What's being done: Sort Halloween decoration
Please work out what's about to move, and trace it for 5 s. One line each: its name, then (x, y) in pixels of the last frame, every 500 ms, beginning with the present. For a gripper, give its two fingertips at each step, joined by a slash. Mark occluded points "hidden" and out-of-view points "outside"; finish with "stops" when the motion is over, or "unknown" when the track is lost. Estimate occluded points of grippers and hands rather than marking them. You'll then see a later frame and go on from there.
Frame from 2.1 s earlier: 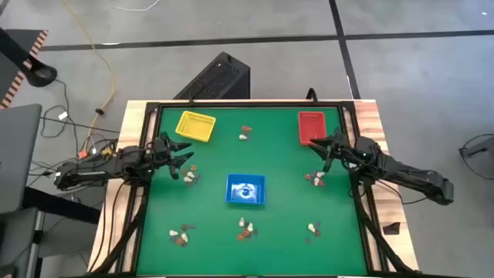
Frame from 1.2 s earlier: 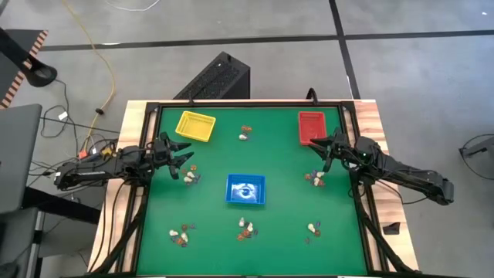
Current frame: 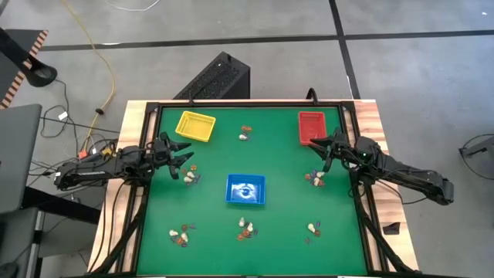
robot's left gripper: (192, 145)/(194, 153) (192, 145)/(194, 153) (192, 145)/(194, 153) (190, 143)/(191, 151) (206, 148)/(208, 156) stops
robot's right gripper: (307, 146)/(309, 141) (307, 146)/(309, 141) (307, 145)/(309, 140) (313, 130)/(316, 127) (308, 156)/(312, 153) (312, 171)/(316, 167) (314, 170)/(318, 166) (313, 170)/(316, 168) (316, 171)/(319, 169) (311, 166)/(311, 166) (306, 134)/(307, 133)

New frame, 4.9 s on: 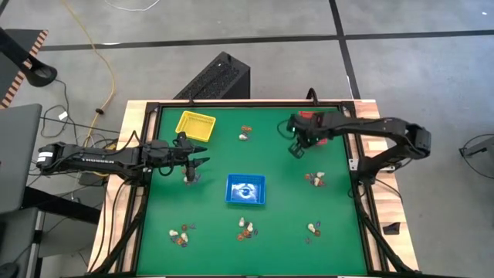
robot's left gripper: (207, 150)/(210, 158) (207, 151)/(209, 159) (207, 152)/(209, 160) (196, 152)/(200, 159) (192, 160)/(196, 166) (192, 160)/(198, 168) (191, 161)/(198, 169) (192, 163)/(198, 170) (193, 164)/(196, 168) (202, 144)/(205, 148) (192, 124)/(196, 127)
robot's right gripper: (303, 139)/(303, 139) (311, 122)/(314, 120) (279, 123)/(283, 119) (258, 159)/(259, 153) stops

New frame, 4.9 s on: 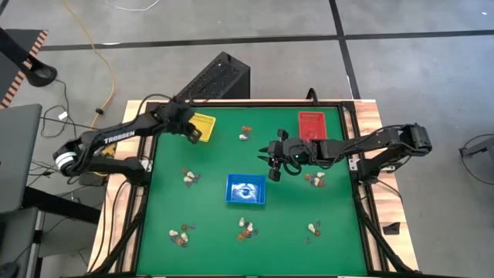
orange pumpkin decoration: hidden (196, 128) (208, 127) stops
robot's left gripper: (192, 124)/(196, 127) (193, 120)/(199, 125) (207, 152)/(209, 160) (210, 158)/(211, 168) (203, 158)/(204, 168) stops
robot's right gripper: (258, 156)/(259, 150) (258, 156)/(259, 150) (258, 153)/(260, 148) (247, 141)/(249, 136) (239, 140)/(244, 132) (242, 137)/(247, 129) (246, 138)/(251, 131) (247, 138)/(250, 133) (244, 140)/(244, 140) (239, 133)/(244, 126) (240, 137)/(245, 129)

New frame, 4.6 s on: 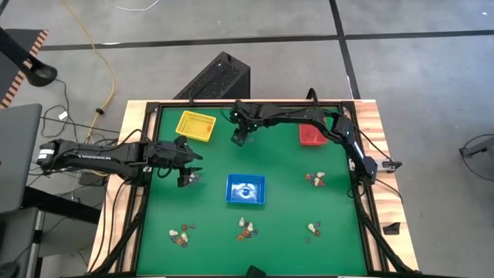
white ghost decoration: hidden hidden hidden hidden hidden hidden (278, 181) (308, 219) (309, 221) (309, 221) hidden
robot's right gripper: (237, 134)/(242, 126) (240, 137)/(245, 129) (241, 137)/(245, 130) (243, 138)/(246, 133) (243, 150)/(244, 146) (239, 131)/(242, 126) (238, 137)/(243, 128) (257, 151)/(262, 140) (294, 195)/(302, 186) (302, 220)/(314, 215) (300, 226)/(312, 221)

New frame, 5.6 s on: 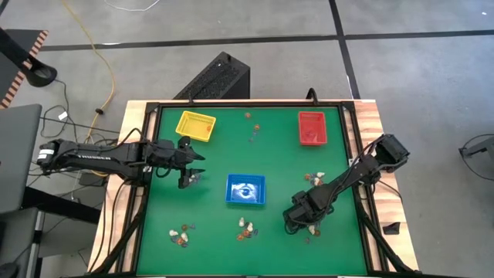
purple bat decoration: (197, 178) (197, 178) (197, 178) (197, 178) (197, 178) hidden hidden hidden hidden hidden (233, 182)
robot's left gripper: (206, 160)/(206, 170) (206, 160)/(206, 170) (205, 160)/(205, 171) (202, 162)/(203, 171) (190, 160)/(194, 167) (199, 170)/(201, 178) (199, 170)/(202, 178) (199, 173)/(201, 180) (205, 174)/(205, 174) (228, 174)/(228, 174) (232, 183)/(232, 183)
robot's right gripper: (303, 223)/(311, 219) (286, 216)/(289, 212) (252, 190)/(254, 184) (250, 190)/(252, 180) (252, 187)/(251, 177) (261, 171)/(261, 161) (262, 170)/(261, 161) (262, 170)/(261, 160) (262, 170)/(261, 160) (256, 170)/(256, 160) (245, 185)/(242, 175)

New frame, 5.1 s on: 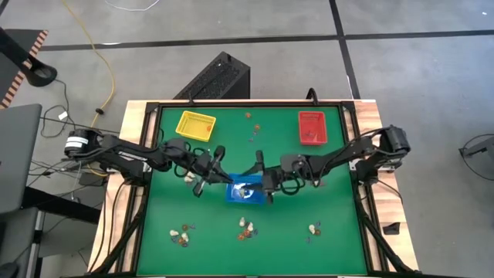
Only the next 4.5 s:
purple bat decoration: (233, 182) (237, 174) (238, 172) (239, 171) (246, 166) hidden hidden hidden hidden (308, 136)
robot's left gripper: (232, 181)/(232, 181) (236, 173)/(236, 173) (236, 172)/(236, 172) (237, 169)/(237, 170) (230, 151)/(230, 159) (224, 159)/(224, 169) (217, 159)/(216, 168) (215, 161)/(213, 171) stops
robot's right gripper: (241, 187)/(238, 177) (232, 179)/(232, 169) (232, 175)/(232, 171) (233, 173)/(233, 172) (257, 155)/(257, 155) (305, 129)/(305, 128) (310, 130)/(312, 128) (299, 120)/(303, 117) (259, 129)/(261, 126) (251, 134)/(254, 128)

